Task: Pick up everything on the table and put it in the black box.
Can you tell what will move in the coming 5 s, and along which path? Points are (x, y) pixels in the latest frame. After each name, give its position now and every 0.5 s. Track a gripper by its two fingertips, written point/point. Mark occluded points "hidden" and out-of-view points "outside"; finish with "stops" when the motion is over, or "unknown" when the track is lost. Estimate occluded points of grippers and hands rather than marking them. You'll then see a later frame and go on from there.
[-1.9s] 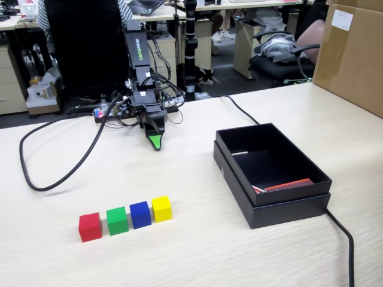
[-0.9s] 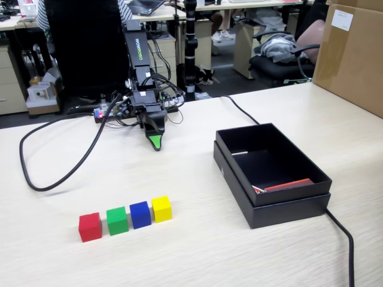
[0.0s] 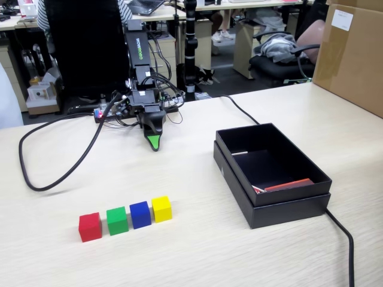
red cube: (90, 227) (90, 227) (90, 227) (90, 225) (90, 221) (96, 204) (132, 148) (210, 155) (258, 160) stops
black robot gripper: (156, 150)/(159, 133) (129, 163)/(128, 158) (102, 176)/(97, 184) (95, 190)/(89, 202) (93, 205)/(87, 218) (96, 203)/(91, 216) (133, 150)/(131, 160) (207, 156)/(214, 163) (235, 149)/(250, 150) (188, 149)/(202, 148) (132, 190)/(134, 204)

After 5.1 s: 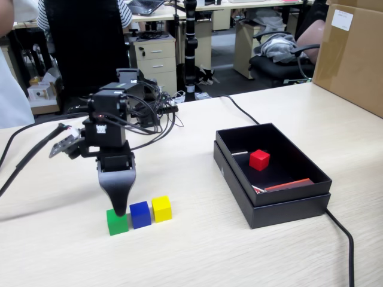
green cube: (117, 221) (117, 221) (117, 202) (239, 118) (247, 159) (248, 169) stops
blue cube: (141, 215) (141, 215) (141, 215) (141, 215) (141, 215) (141, 215) (141, 215) (141, 215) (141, 197) (142, 169) (174, 155)
black robot gripper: (120, 199)/(120, 215) (117, 213)/(116, 231) (117, 202)/(114, 215) (233, 124)/(246, 126) (242, 162)/(254, 170) (241, 160)/(262, 166) (199, 178)/(212, 188) (156, 197)/(161, 209) (140, 190)/(141, 204) (141, 168)/(142, 180) (172, 157)/(177, 166)

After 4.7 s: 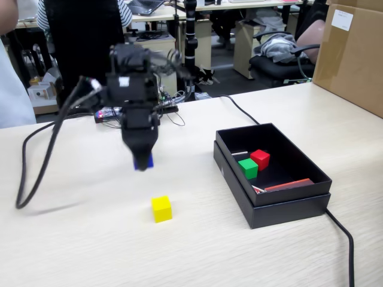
blue cube: (142, 157) (195, 154) (248, 150) (260, 149) stops
yellow cube: (162, 209) (162, 209) (162, 209) (162, 209) (161, 208) (161, 207) (161, 206) (184, 194) (214, 179) (243, 164) (249, 160)
black robot gripper: (142, 159)/(142, 170) (192, 155)/(200, 163) (242, 151)/(257, 156) (235, 133)/(255, 130) (211, 149)/(227, 149) (188, 174)/(197, 180) (164, 200)/(167, 212) (182, 192)/(188, 204) (210, 177)/(223, 185) (238, 161)/(257, 167) (220, 152)/(235, 153)

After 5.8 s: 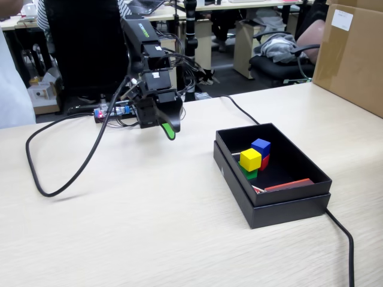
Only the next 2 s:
black robot gripper: (172, 139)/(177, 132) (163, 145)/(166, 132) (154, 150)/(157, 133) stops

